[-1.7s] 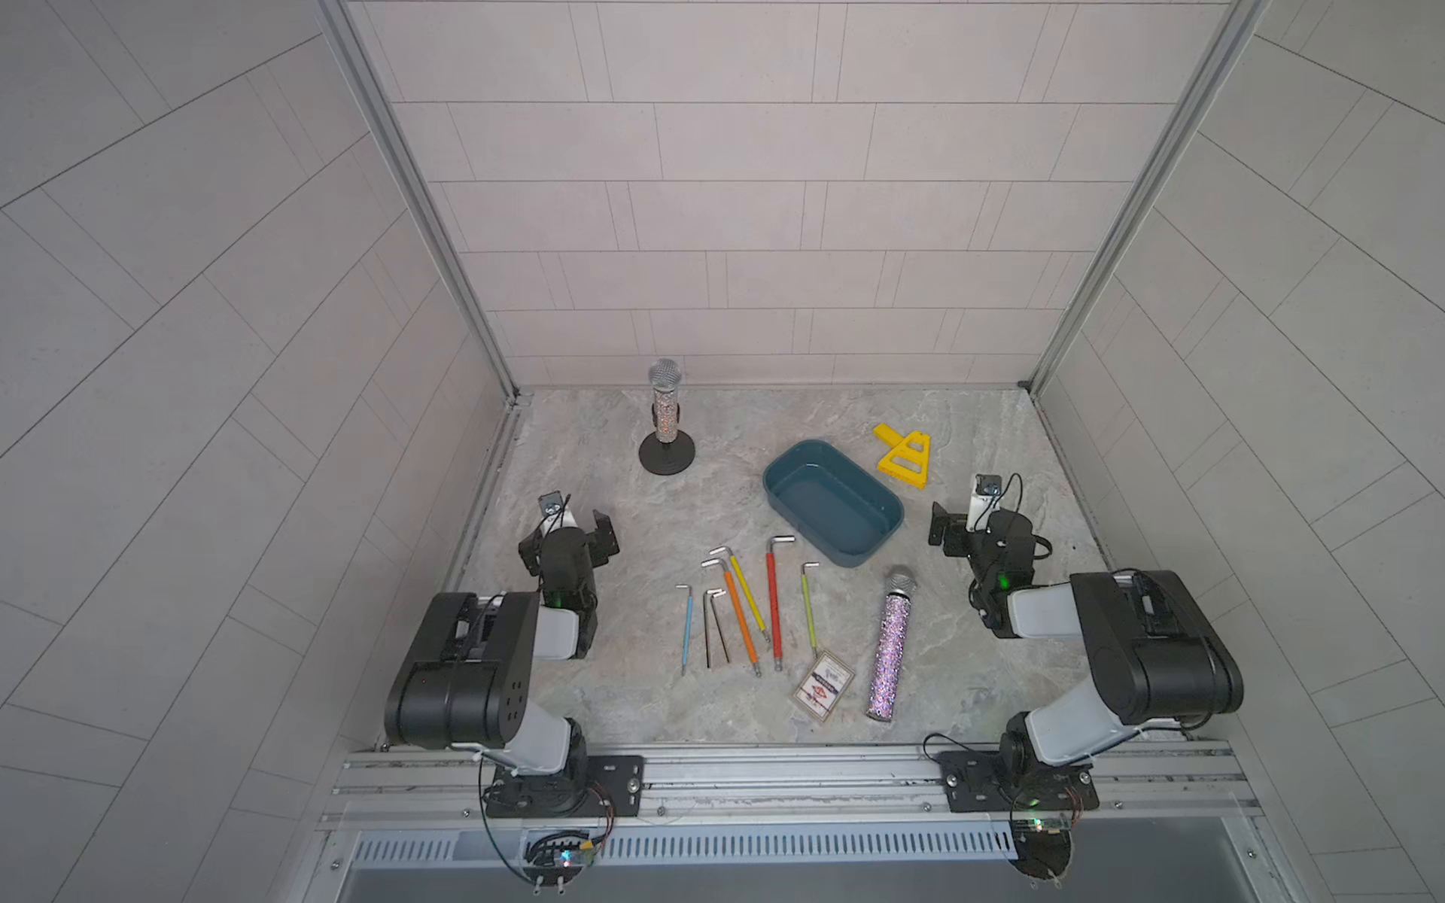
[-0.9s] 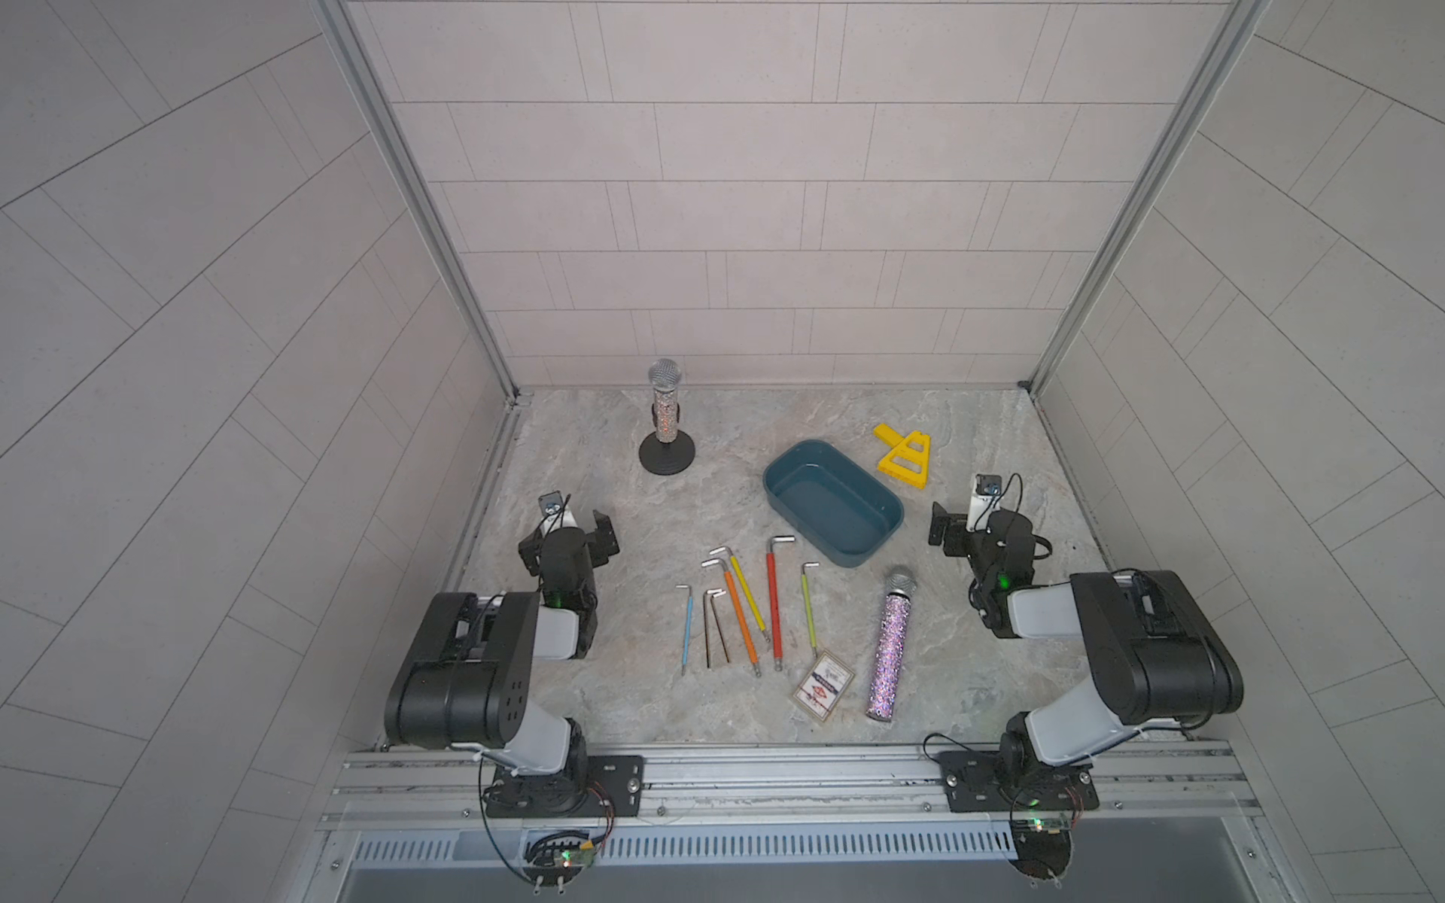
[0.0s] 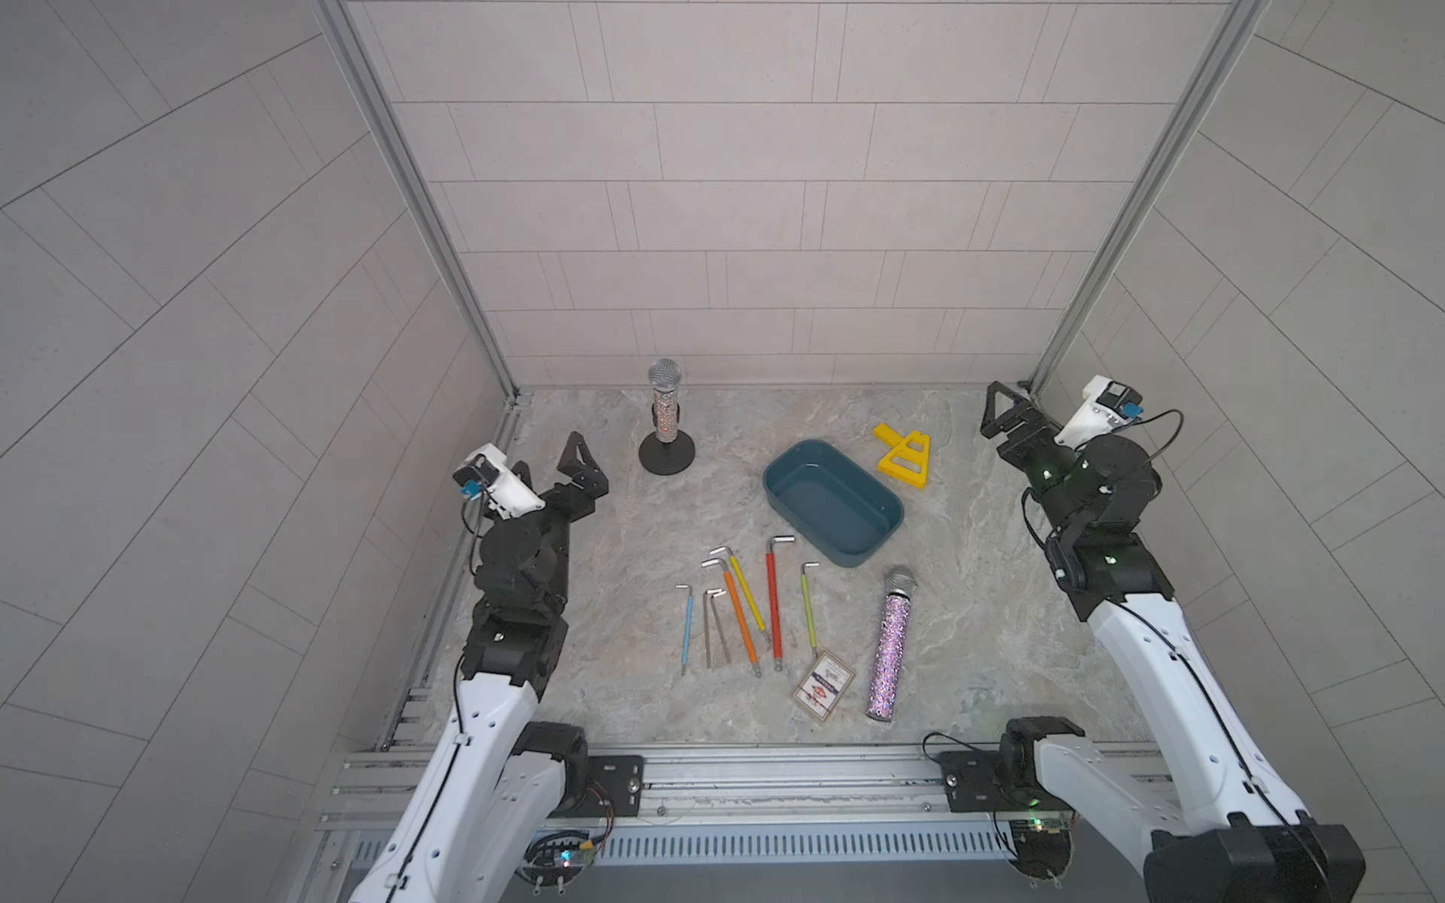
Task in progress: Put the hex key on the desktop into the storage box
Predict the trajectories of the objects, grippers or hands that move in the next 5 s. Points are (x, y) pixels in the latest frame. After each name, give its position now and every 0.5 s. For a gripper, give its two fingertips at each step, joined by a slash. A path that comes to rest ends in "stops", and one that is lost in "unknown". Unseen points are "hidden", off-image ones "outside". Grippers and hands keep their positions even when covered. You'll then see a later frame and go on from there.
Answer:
green hex key: (808, 607) (808, 607) (808, 607) (808, 607) (808, 607) (808, 607) (808, 607) (819, 582) (845, 520) (849, 491) (826, 510)
left gripper: (522, 463)/(576, 433) (564, 501)/(605, 481) (606, 539)/(635, 528) (615, 548)/(643, 540) (616, 550)/(645, 543) (620, 552)/(656, 550) (625, 554)/(668, 558) (629, 557)/(678, 565) (632, 562)/(685, 573) stops
right gripper: (993, 382)/(1030, 384) (911, 482)/(941, 482) (829, 583)/(853, 581) (807, 608)/(830, 606) (799, 615)/(823, 613) (799, 616)/(820, 614) (802, 615)/(817, 614) (814, 589)/(825, 588) (840, 526)/(851, 522) (845, 496)/(856, 490) (822, 514)/(834, 507)

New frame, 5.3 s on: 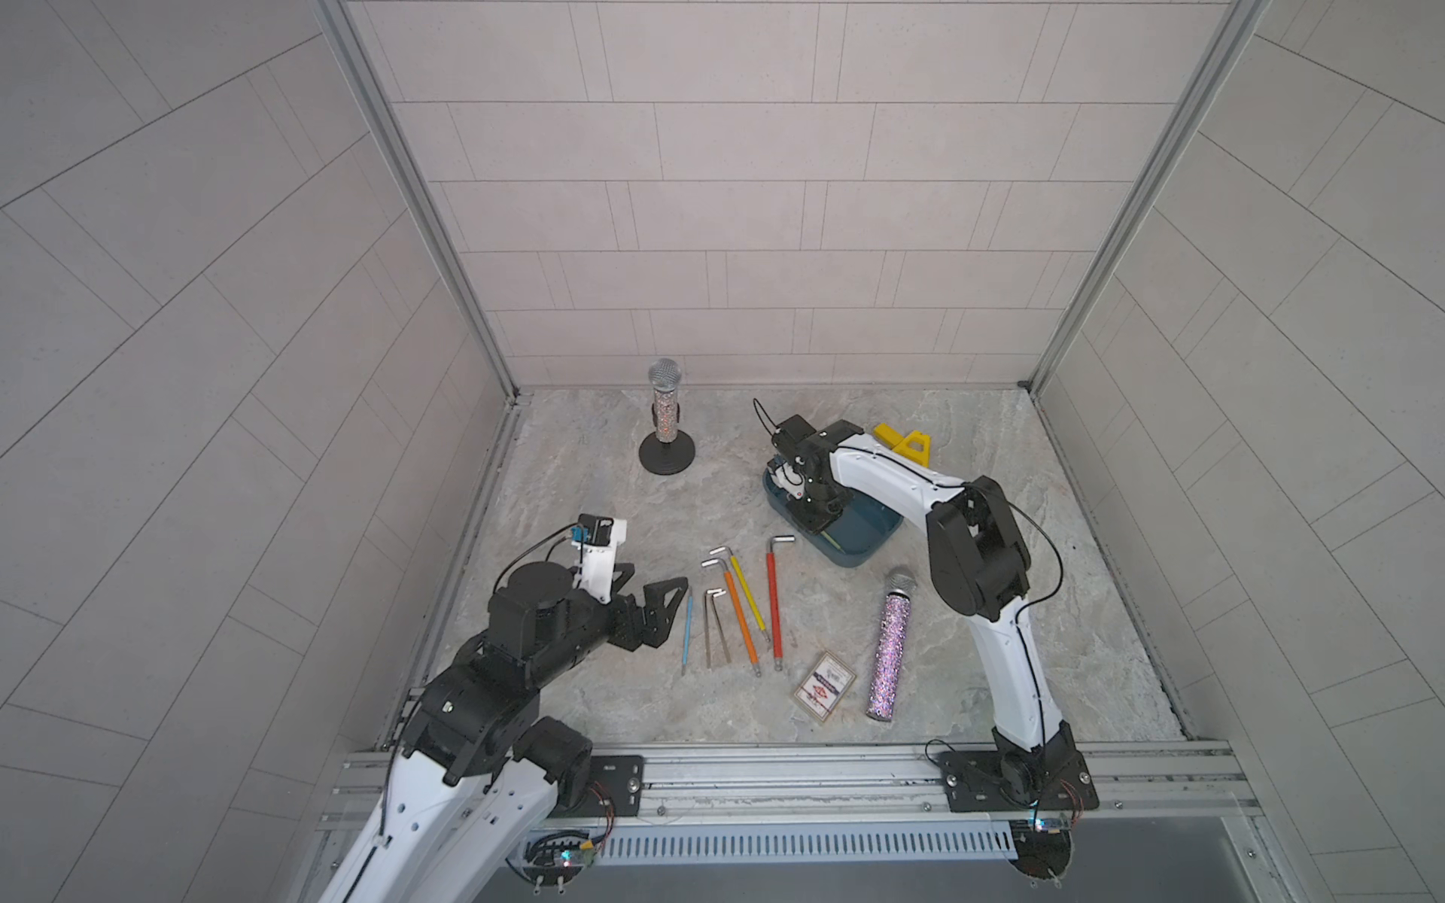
red hex key: (774, 600) (774, 600) (774, 600) (774, 600) (774, 600) (774, 600) (777, 591) (829, 520) (844, 495) (835, 504) (829, 510)
right gripper: (813, 524)/(824, 517) (811, 508)/(829, 500) (784, 546)/(807, 539) (761, 587)/(786, 585) (763, 592)/(785, 590) (765, 593)/(783, 593) (770, 582)/(784, 580) (821, 515)/(834, 509) (835, 492)/(848, 485) (825, 501)/(837, 494) (818, 504)/(832, 497)

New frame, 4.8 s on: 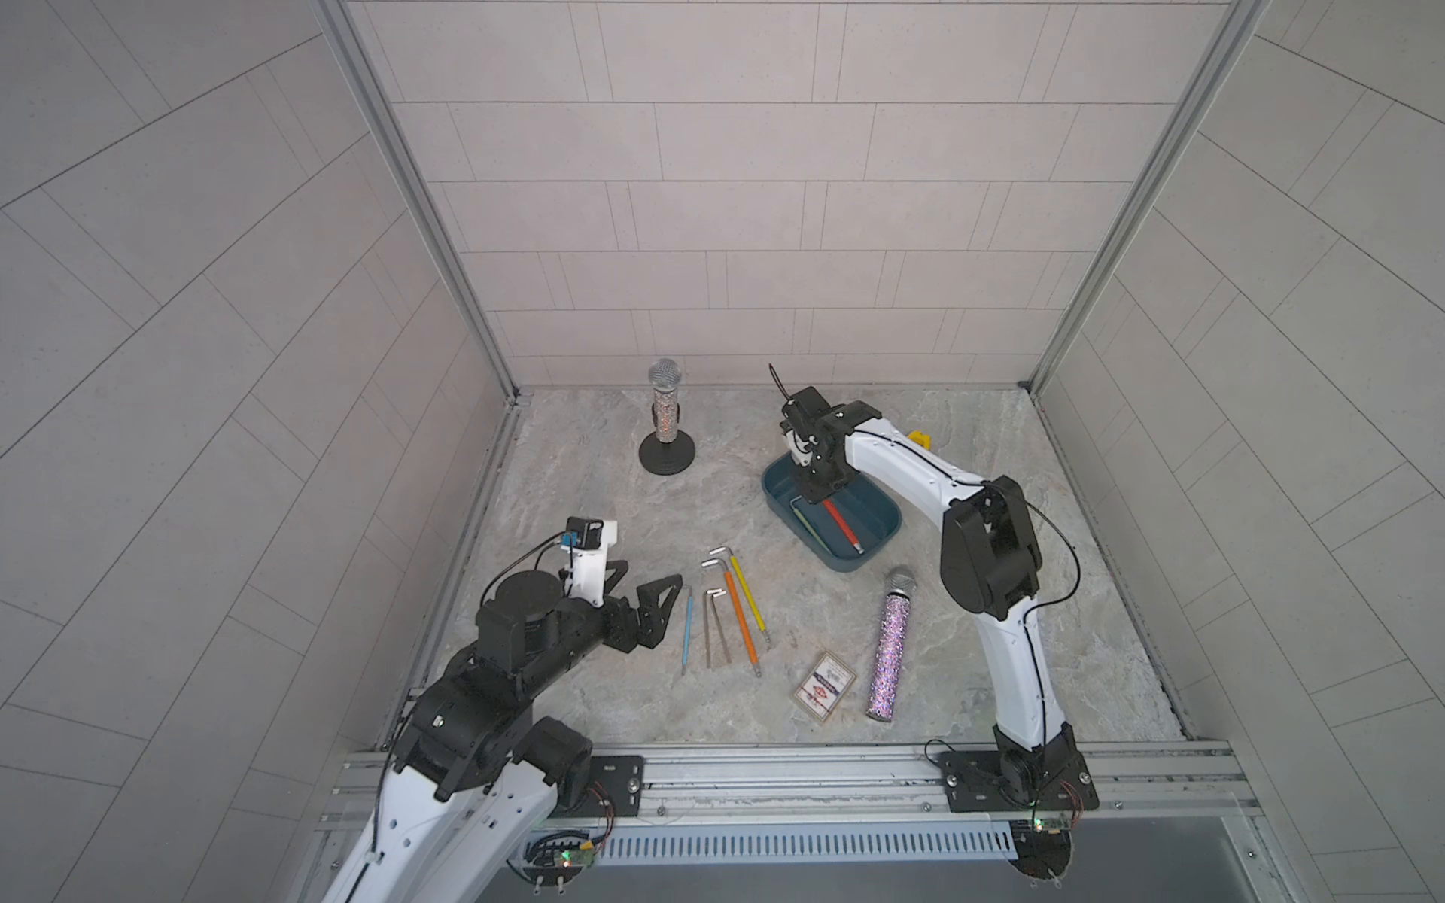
yellow hex key: (747, 594) (747, 594) (747, 594) (747, 594) (747, 594) (747, 594) (747, 594) (747, 594) (749, 592) (753, 572) (794, 516)
right gripper: (820, 501)/(833, 494) (816, 508)/(830, 502) (812, 514)/(826, 507) (804, 505)/(825, 496) (768, 550)/(789, 541) (738, 597)/(759, 588) (739, 599)/(759, 590) (742, 598)/(757, 591) (745, 598)/(756, 591) (750, 582)/(761, 577) (790, 521)/(801, 516)

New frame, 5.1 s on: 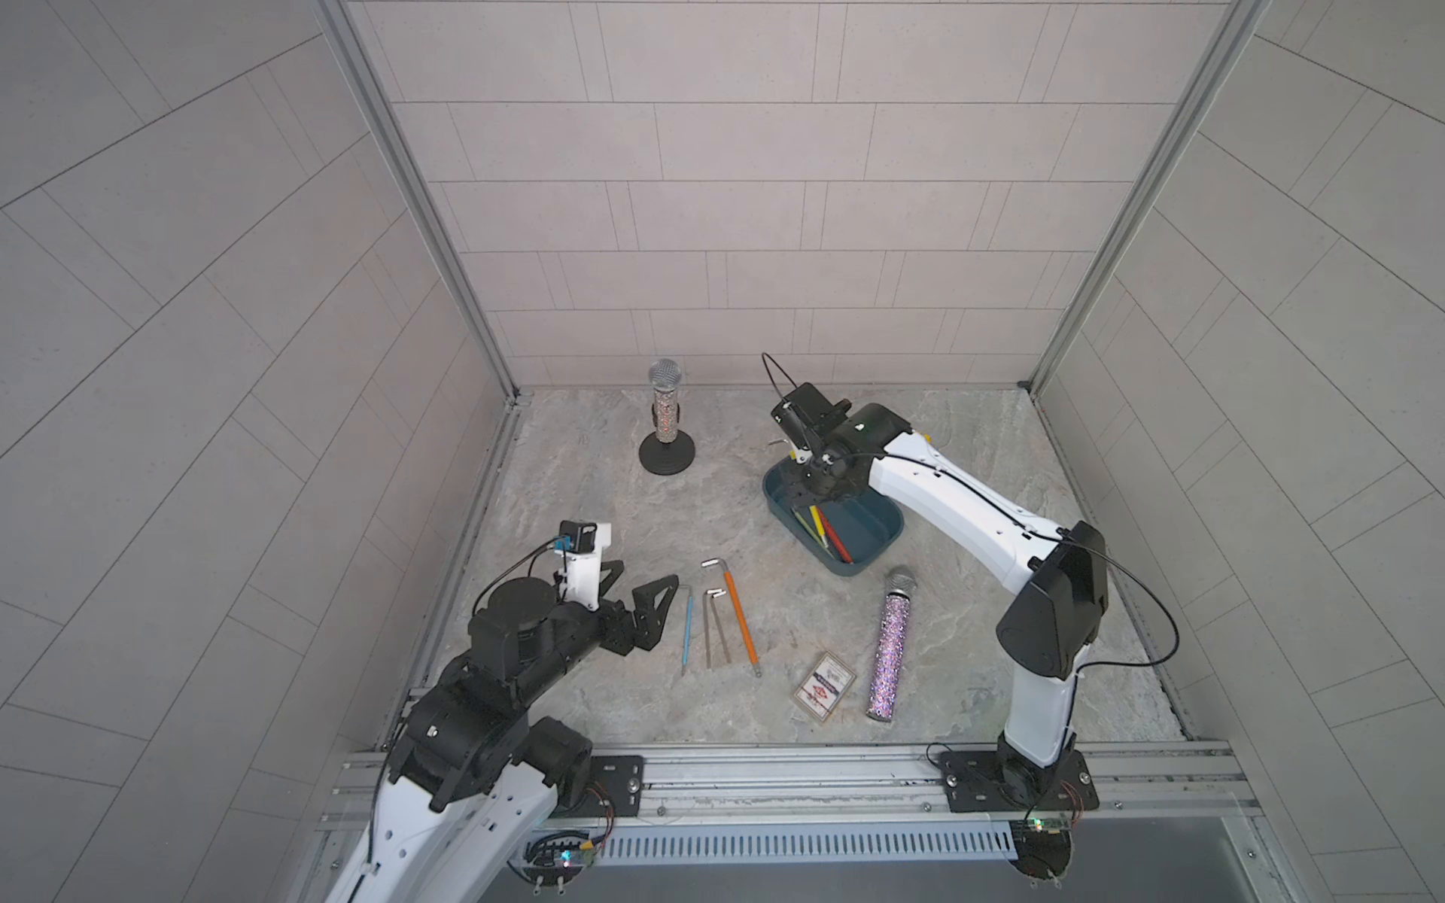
yellow hex key: (808, 499) (842, 491) (840, 497) (836, 503) stops
orange hex key: (738, 614) (738, 614) (738, 614) (738, 614) (738, 614) (738, 614) (738, 614) (738, 614) (740, 614) (743, 613) (754, 586)
right gripper: (804, 501)/(815, 497) (838, 495)/(849, 491) (837, 502)/(849, 497) (833, 508)/(845, 503) (827, 508)/(846, 501) (791, 518)/(811, 510) (746, 569)/(768, 561) (727, 603)/(750, 597) (732, 613)/(751, 606) (737, 613)/(750, 607) (749, 591)/(763, 586)

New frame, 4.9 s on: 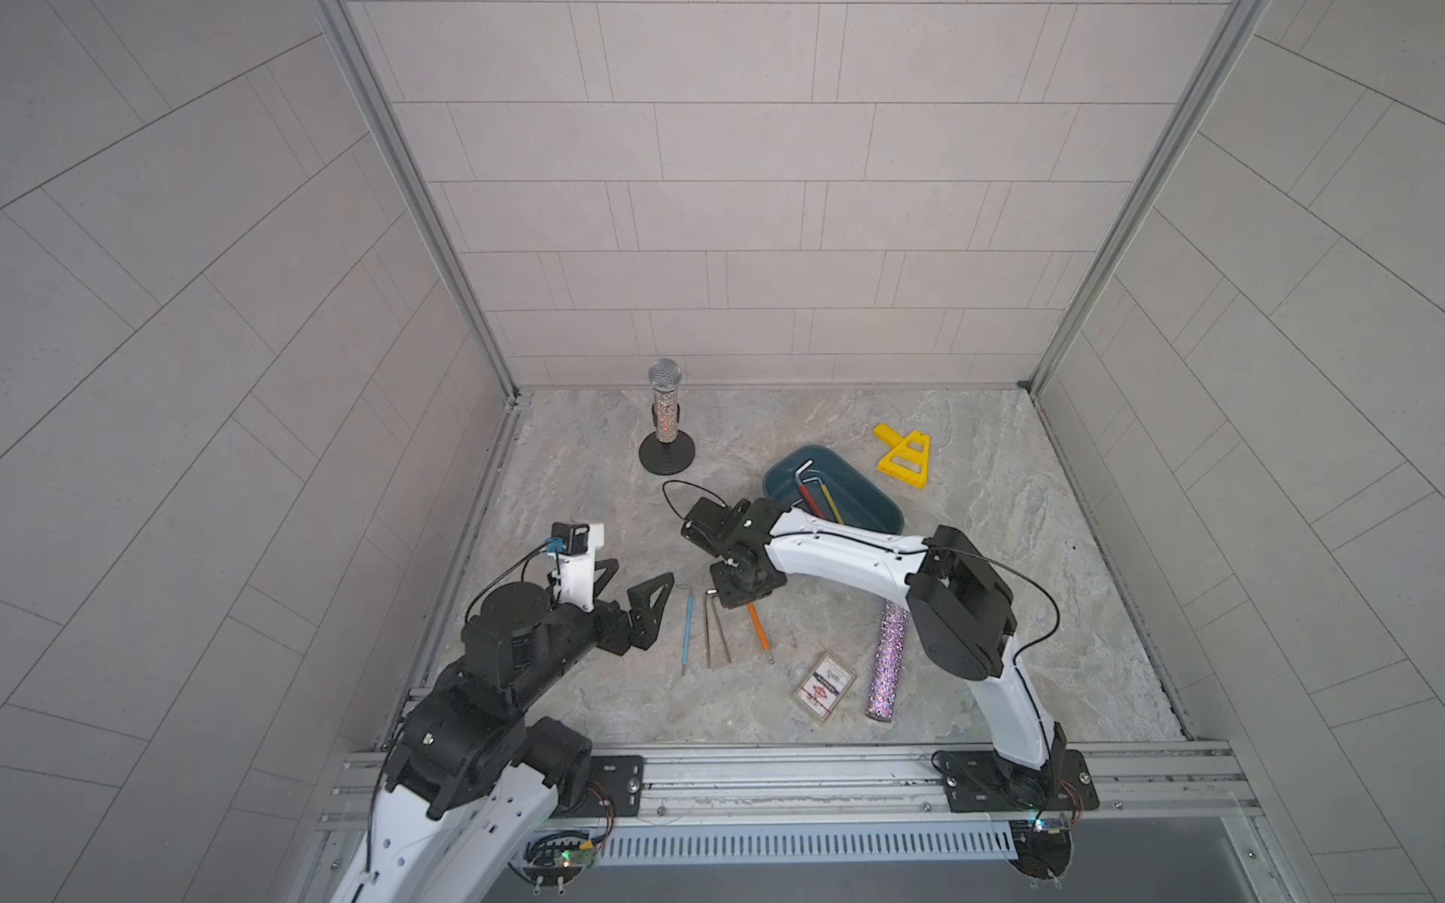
orange hex key: (747, 598) (797, 508) (837, 483) (836, 496) (835, 503) (835, 509) stops
left gripper: (619, 560)/(675, 573) (619, 560)/(675, 573) (619, 560)/(675, 573) (619, 560)/(675, 573) (619, 560)/(675, 573) (619, 560)/(675, 573) (619, 560)/(675, 573) (616, 559)/(673, 573) (601, 558)/(660, 569) (582, 560)/(643, 567) (582, 560)/(643, 567)
right gripper: (743, 603)/(756, 598) (792, 512)/(806, 508) (831, 483)/(844, 480) (829, 498)/(843, 493) (829, 503)/(842, 498) (829, 507)/(842, 503) (824, 506)/(844, 499) (811, 504)/(832, 497) (736, 564)/(759, 557) (705, 618)/(727, 611) (707, 628)/(730, 621)

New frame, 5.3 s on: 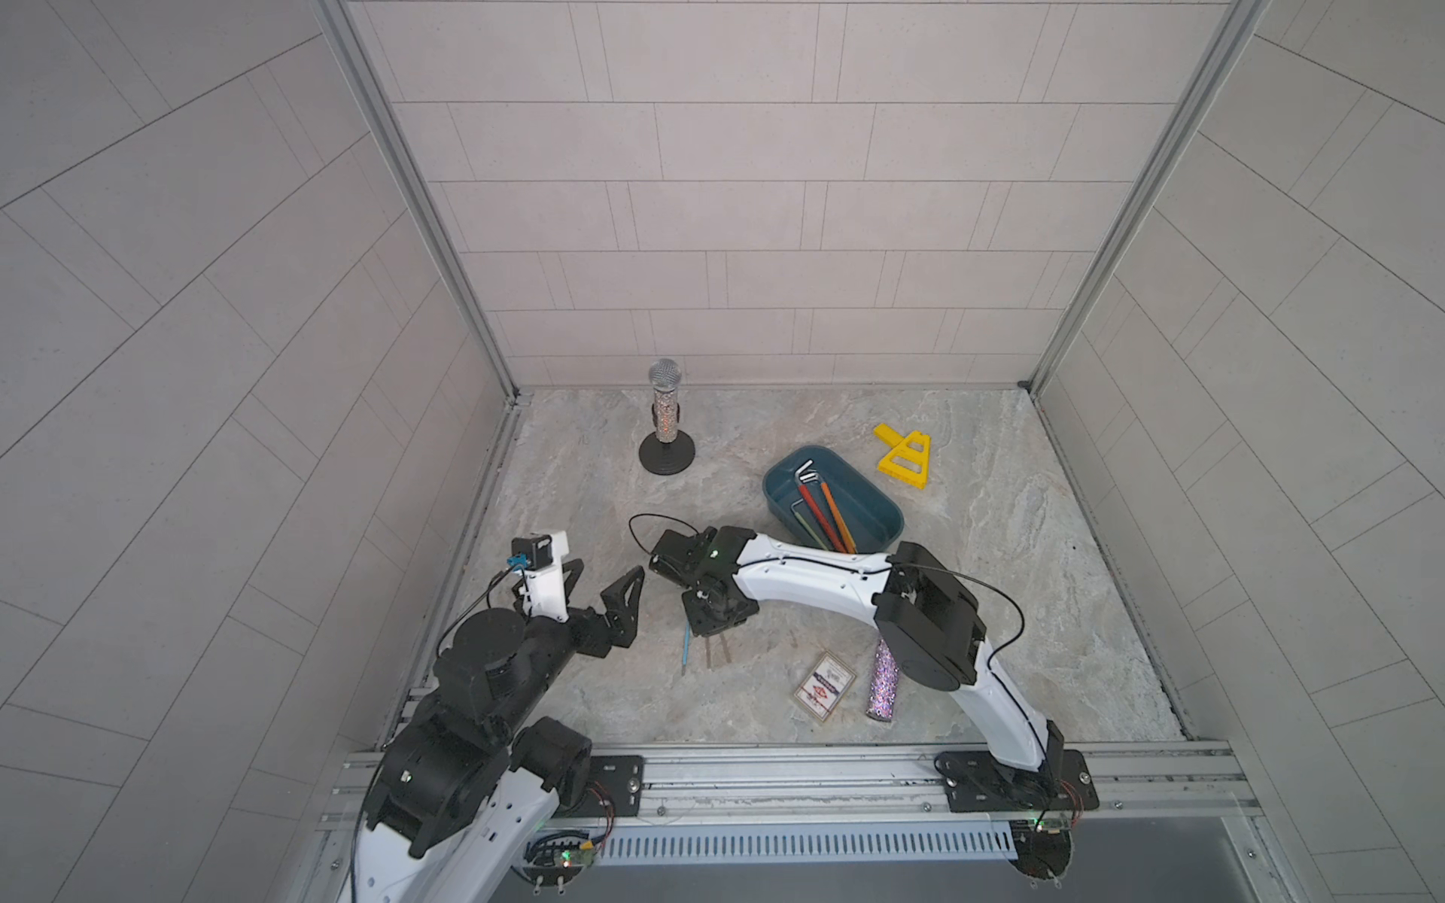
thin black hex key: (720, 628) (721, 627) (725, 625) (751, 578) (798, 521) (830, 502) (826, 515) (824, 520) (824, 521) hidden (824, 521)
right gripper: (709, 634)/(731, 628) (716, 636)/(730, 632) (720, 634)/(731, 630) (747, 589)/(759, 584) (795, 528)/(806, 523) (826, 504)/(837, 499) (819, 516)/(834, 510) (800, 522)/(820, 515) (753, 552)/(773, 546) (712, 605)/(733, 599) (698, 639)/(720, 634)

